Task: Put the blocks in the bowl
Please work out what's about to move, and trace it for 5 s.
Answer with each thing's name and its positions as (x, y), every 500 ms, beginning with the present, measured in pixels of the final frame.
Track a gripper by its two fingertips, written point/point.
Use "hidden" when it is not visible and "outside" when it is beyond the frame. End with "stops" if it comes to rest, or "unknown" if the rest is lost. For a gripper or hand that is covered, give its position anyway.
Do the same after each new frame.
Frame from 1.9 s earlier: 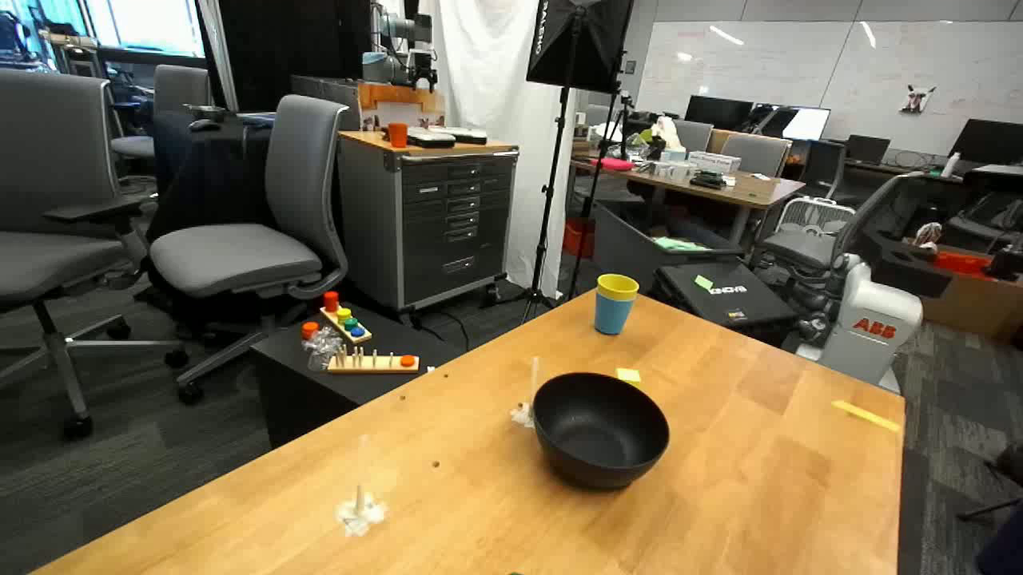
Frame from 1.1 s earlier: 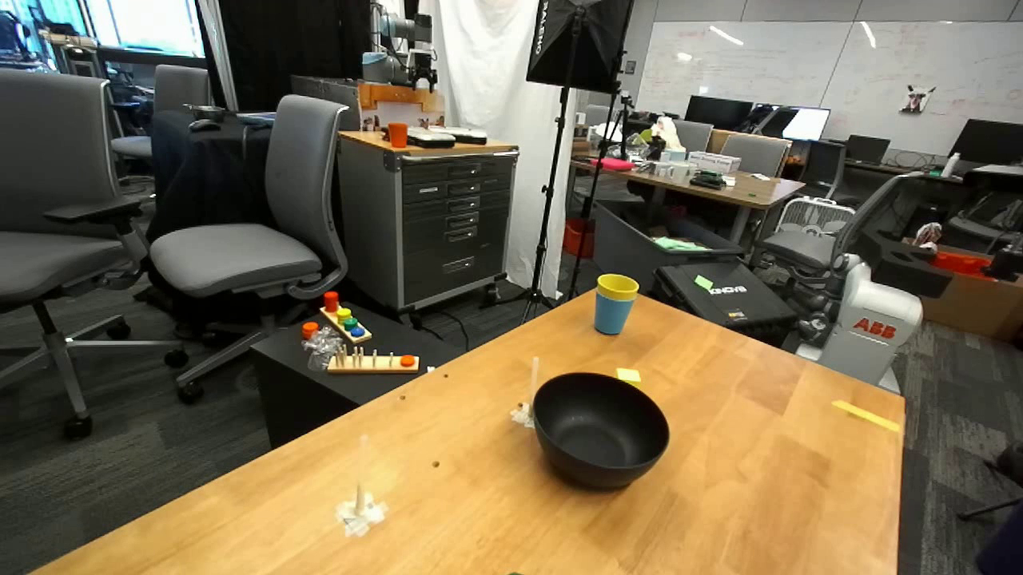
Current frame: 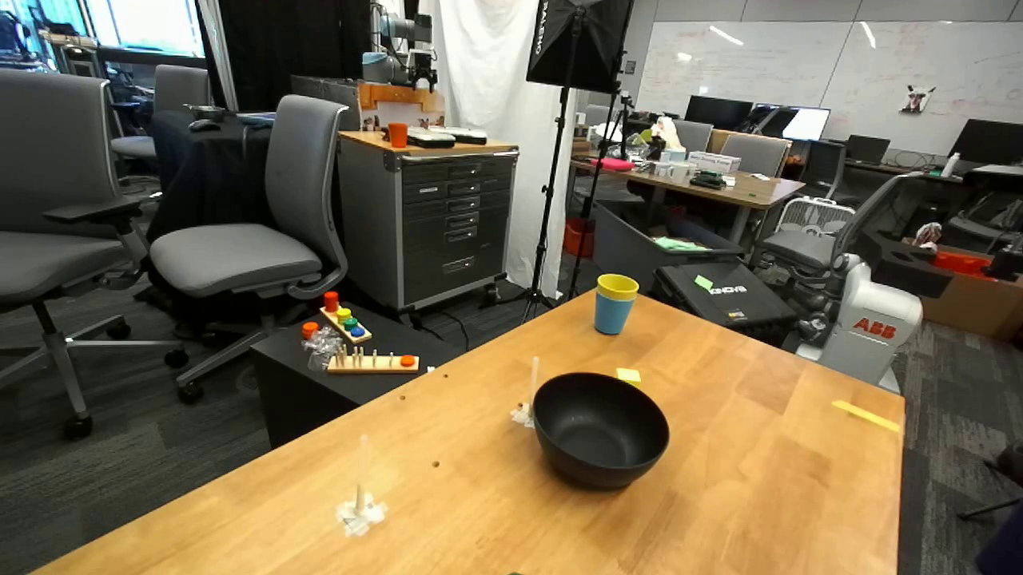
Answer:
gripper: outside (904, 240)/(1005, 238) (771, 393)/(779, 446) (784, 523)/outside (785, 526)/outside (785, 526)/outside (782, 526)/outside (721, 506)/outside (679, 509)/outside (642, 517)/outside (618, 537)/outside

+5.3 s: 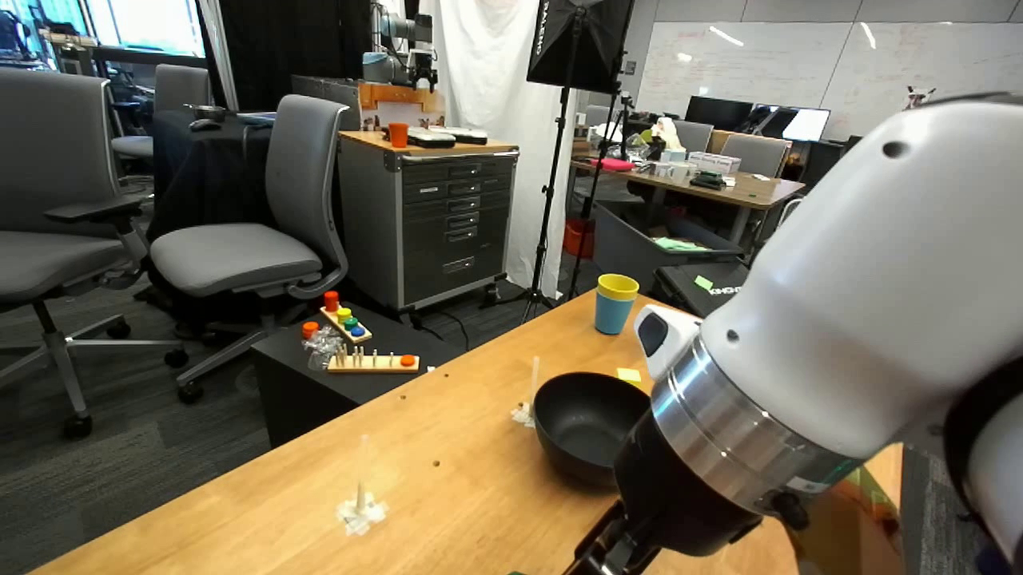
green block: (515, 573) (515, 573) (515, 573) hidden hidden hidden (507, 450) (538, 425) (591, 383) (598, 408) (597, 426)
gripper: (605, 541)/outside (583, 542)/outside (566, 561)/outside (553, 563)/outside outside outside (514, 482)/(482, 505) (545, 382)/(517, 397) (600, 374)/(574, 389) (606, 400)/(580, 413) (608, 421)/(582, 432)

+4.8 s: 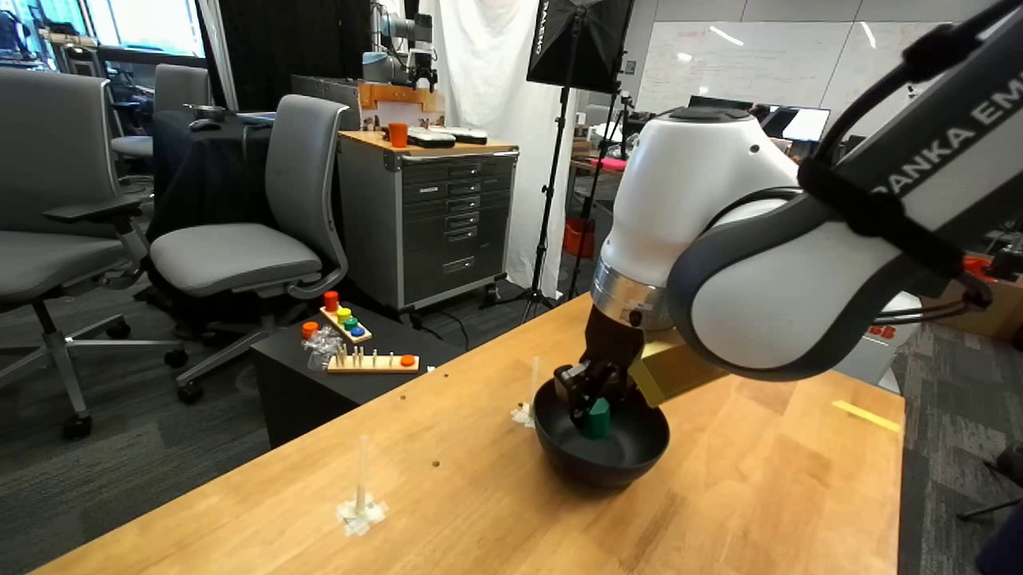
green block: (595, 417) (601, 442) (598, 449) stops
gripper: (605, 412)/(579, 423) (611, 436)/(586, 448) (616, 434)/(568, 457) (590, 400)/(534, 421) (583, 333)/(525, 341) (623, 296)/(568, 296) (652, 303)/(595, 303) (649, 309)/(592, 309) (653, 316)/(595, 318) (667, 311)/(609, 316) (668, 337)/(613, 345)

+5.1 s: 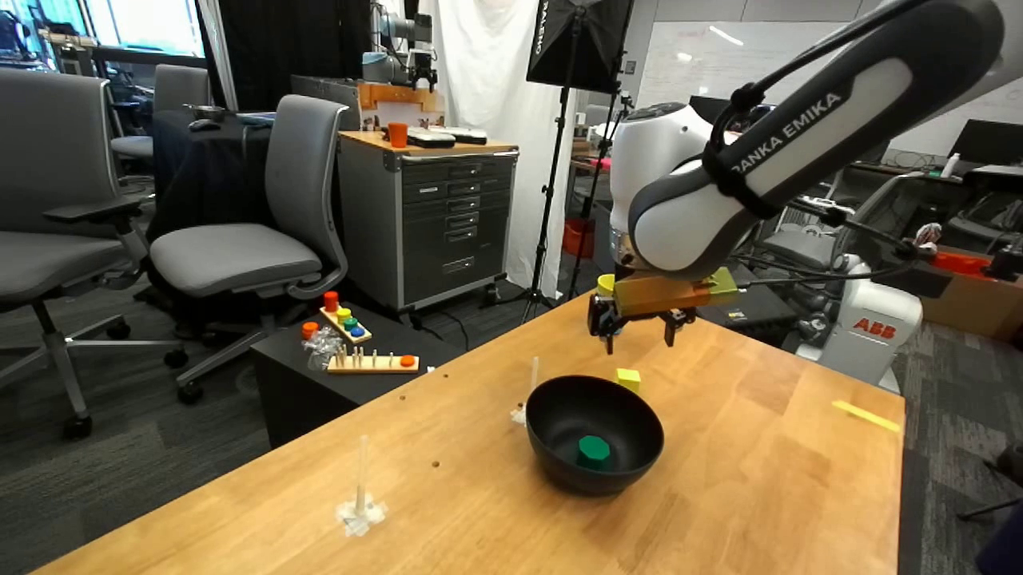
yellow block: (628, 382) (628, 382) (628, 382) (628, 382) (631, 380) (621, 367) (601, 347) (591, 341) (619, 392) (650, 447) (642, 447)
black bowl: (595, 434) (595, 434) (595, 434) (595, 434) (595, 434) (595, 434) (595, 434) (595, 434) (609, 435) (624, 436) (625, 436)
gripper: (668, 342)/(613, 350) (664, 354)/(610, 364) (665, 357)/(612, 366) (667, 367)/(615, 376) (650, 374)/(624, 378) (643, 372)/(621, 376) (614, 344)/(591, 347) (600, 329)/(575, 334) (636, 393)/(612, 403) (667, 433)/(643, 449) (671, 414)/(623, 445)

